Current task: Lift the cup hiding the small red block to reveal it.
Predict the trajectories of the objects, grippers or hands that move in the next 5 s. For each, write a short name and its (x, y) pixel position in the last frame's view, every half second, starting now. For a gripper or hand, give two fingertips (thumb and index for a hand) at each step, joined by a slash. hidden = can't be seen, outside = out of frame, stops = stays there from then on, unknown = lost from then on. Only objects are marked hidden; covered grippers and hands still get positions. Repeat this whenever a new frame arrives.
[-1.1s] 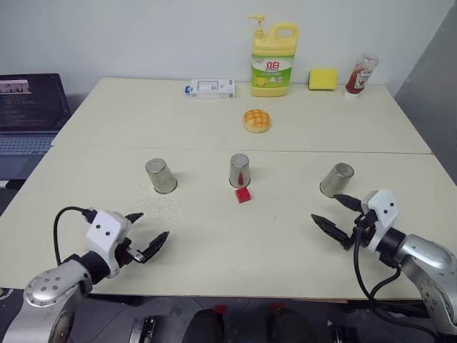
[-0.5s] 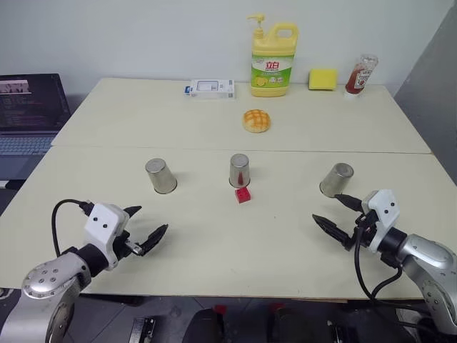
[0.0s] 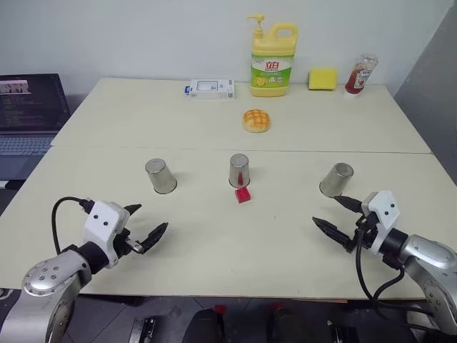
steel cup: (161, 176) (161, 176) (161, 176) (161, 176) (161, 176) (163, 177) (185, 181) (241, 175) stops
steel cup: (239, 171) (239, 171) (239, 171) (239, 170) (237, 164) (240, 177) hidden (161, 171) stops
left gripper: (142, 204)/(168, 222) (150, 202)/(175, 222) (151, 197)/(176, 218) (151, 198)/(175, 219) (150, 202)/(174, 223) (149, 203)/(173, 224) (149, 201)/(172, 222) (144, 193)/(168, 213) (133, 174)/(159, 189) (141, 168)/(165, 181) (150, 164)/(172, 176)
right gripper: (333, 197)/(312, 217) (332, 198)/(312, 219) (333, 199)/(312, 220) (332, 198)/(312, 219) (330, 196)/(310, 217) (328, 195)/(309, 218) (326, 194)/(307, 217) (315, 187)/(296, 212) (298, 191)/(283, 219) stops
hand on the left: outside outside outside outside outside (248, 179)/(227, 175) outside (213, 134)/(184, 119) outside outside outside
hand on the right: outside outside outside outside outside (362, 131)/(348, 154) (173, 168)/(172, 181) (232, 139)/(239, 157) outside outside outside

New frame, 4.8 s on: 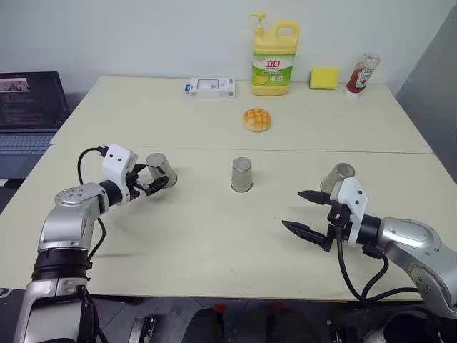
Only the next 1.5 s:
steel cup: (161, 171) (161, 171) (127, 169) (116, 172)
left gripper: (146, 165)/(169, 177) (155, 163)/(175, 174) (125, 161)/(142, 169) (114, 164)/(131, 171)

